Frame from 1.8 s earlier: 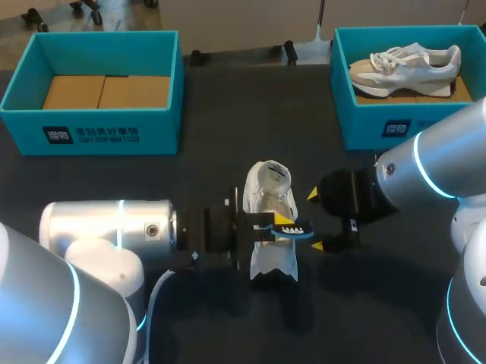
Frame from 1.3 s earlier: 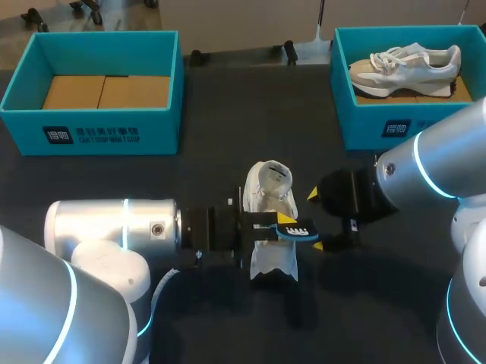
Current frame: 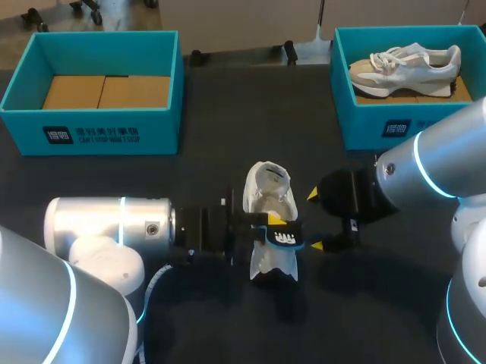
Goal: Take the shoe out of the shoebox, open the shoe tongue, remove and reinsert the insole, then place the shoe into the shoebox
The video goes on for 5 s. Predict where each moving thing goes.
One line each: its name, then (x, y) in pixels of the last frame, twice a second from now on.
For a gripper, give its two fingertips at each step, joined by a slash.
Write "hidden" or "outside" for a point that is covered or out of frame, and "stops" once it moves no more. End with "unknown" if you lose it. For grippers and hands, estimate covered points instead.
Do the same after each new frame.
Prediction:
black and blue insole: (283, 233) (278, 231) (278, 228) (279, 226) (280, 228) (278, 230) (276, 224) (275, 220) (276, 220) (273, 219) (272, 217)
robot's left gripper: (285, 225)/(285, 228) (282, 230)/(282, 233) (282, 227)/(282, 229) (283, 222)/(283, 228) (285, 217)/(284, 229) (276, 228)/(276, 235) (274, 231)/(274, 233) (271, 227)/(271, 229) (275, 222)/(275, 233) (270, 236)/(270, 238) (269, 227)/(269, 229)

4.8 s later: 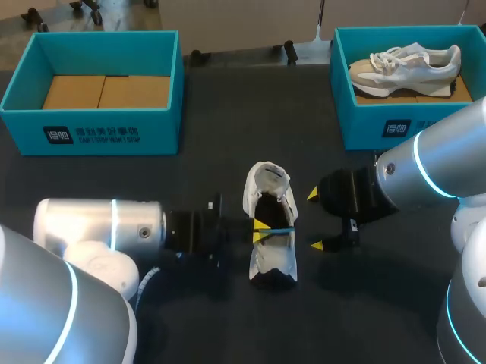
robot's left gripper: (268, 230)/(268, 231) (268, 226)/(268, 228) (270, 222)/(270, 229) (267, 228)/(266, 238) (268, 233)/(267, 240) (268, 232)/(268, 234) (274, 229)/(273, 236) (276, 239)/(275, 245) (275, 239)/(275, 241) (271, 231)/(270, 238) (278, 229)/(277, 240)

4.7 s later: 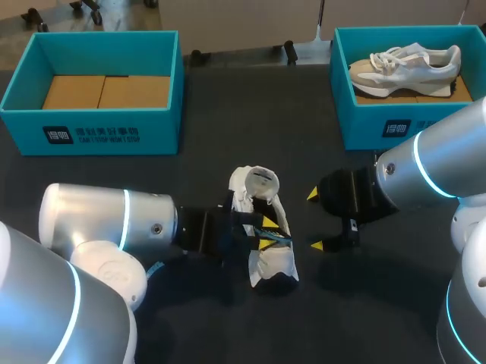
robot's left gripper: (276, 228)/(274, 239) (278, 237)/(277, 242) (270, 239)/(270, 241) (278, 222)/(275, 242) (278, 221)/(276, 243) (268, 205)/(264, 241) (266, 190)/(259, 235) (259, 181)/(246, 227) (254, 172)/(230, 215) (251, 158)/(219, 195) (254, 158)/(218, 191)

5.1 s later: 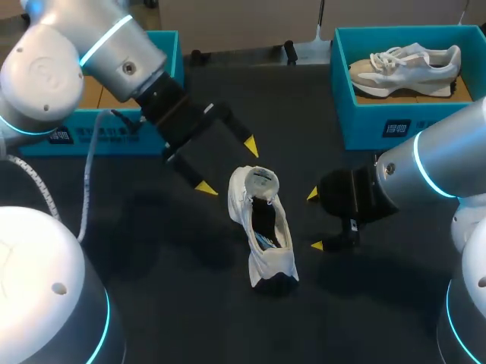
robot's left gripper: (254, 157)/(218, 191) (254, 157)/(219, 191) (255, 157)/(219, 191) (255, 157)/(219, 191) (257, 159)/(216, 185) (265, 163)/(245, 169) (266, 174)/(265, 174) (266, 175)/(266, 175) (262, 198)/(261, 198) (270, 205)/(269, 205) (267, 222)/(267, 222)
robot's right gripper: (316, 245)/(312, 203) (316, 245)/(312, 203) (323, 238)/(320, 197) (352, 226)/(346, 185) (390, 217)/(380, 176) (399, 215)/(389, 173) stops

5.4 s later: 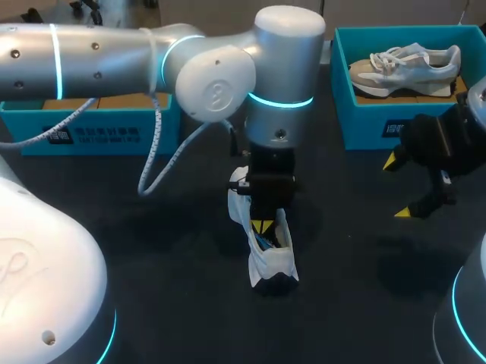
robot's left gripper: (260, 230)/(260, 230) (259, 233)/(259, 233) (263, 244)/(263, 244) (260, 234)/(260, 234) (259, 238)/(258, 238) (264, 250)/(263, 250) (267, 257)/(267, 257) (258, 246)/(257, 246) (262, 253)/(261, 253) (264, 256)/(263, 256) (272, 254)/(271, 254)

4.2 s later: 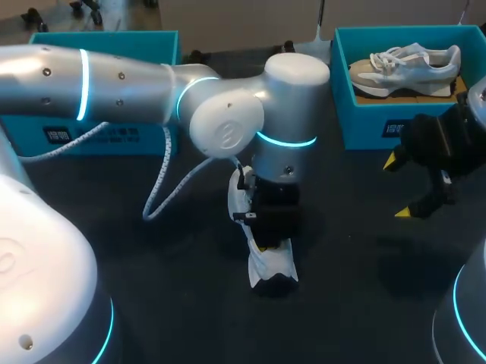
robot's left gripper: (263, 255)/(262, 255) (265, 255)/(264, 256) (276, 253)/(276, 253) (271, 244)/(271, 244) (259, 240)/(259, 240) (261, 247)/(260, 247) (265, 249)/(265, 249) (279, 248)/(278, 248) (269, 235)/(269, 235) (258, 239)/(257, 239) (262, 250)/(261, 250)

